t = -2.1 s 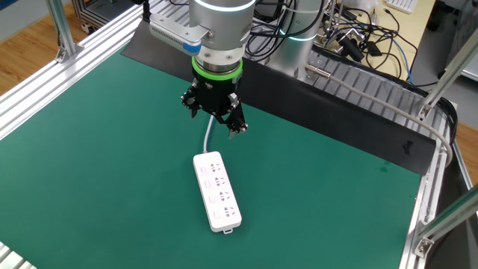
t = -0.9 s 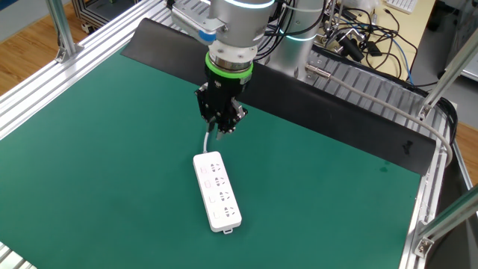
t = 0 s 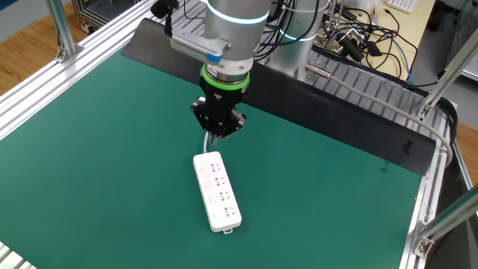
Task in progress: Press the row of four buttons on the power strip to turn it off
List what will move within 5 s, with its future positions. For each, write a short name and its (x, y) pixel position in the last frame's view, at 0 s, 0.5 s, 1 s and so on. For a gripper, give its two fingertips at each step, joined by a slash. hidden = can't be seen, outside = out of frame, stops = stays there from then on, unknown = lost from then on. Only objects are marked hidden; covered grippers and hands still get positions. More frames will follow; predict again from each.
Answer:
gripper: (213, 143)/(213, 143) (204, 153)/(204, 153) (199, 162)/(194, 160) (203, 167)/(185, 160) (205, 167)/(174, 157) (201, 168)/(171, 158) (202, 170)/(173, 160) (201, 171)/(173, 162) (202, 171)/(173, 161) (201, 172)/(173, 161) (206, 173)/(178, 164)

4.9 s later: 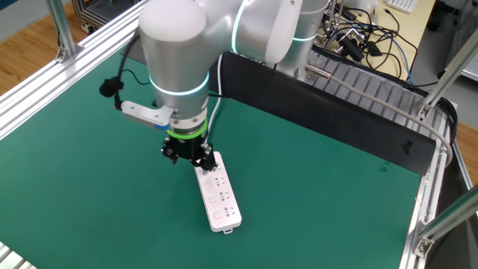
gripper: (204, 174)/(177, 164) (206, 173)/(178, 163) (202, 172)/(175, 162) (201, 171)/(173, 162) (202, 171)/(174, 162) (202, 172)/(174, 162) (202, 171)/(174, 162) (202, 171)/(174, 162) (206, 177)/(177, 167) (207, 183)/(178, 172) (206, 187)/(178, 176)

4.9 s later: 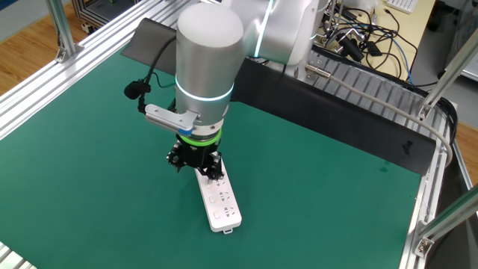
gripper: (208, 184)/(179, 174) (205, 186)/(177, 175) (209, 185)/(180, 174) (210, 191)/(182, 179) (213, 196)/(184, 183) (210, 200)/(182, 188) (210, 200)/(181, 187) (214, 201)/(185, 188) (216, 204)/(187, 190) (216, 210)/(187, 196) (215, 212)/(186, 198)

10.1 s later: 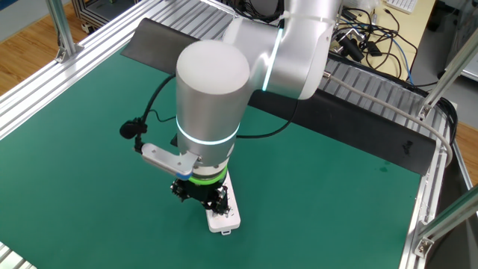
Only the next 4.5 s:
gripper: (214, 216)/(184, 203) (215, 217)/(185, 205) (214, 221)/(184, 208) (213, 219)/(184, 206) (214, 216)/(184, 203) (213, 218)/(183, 206) (213, 214)/(184, 202) (211, 206)/(182, 191) (202, 188)/(178, 172) (200, 168)/(181, 154)

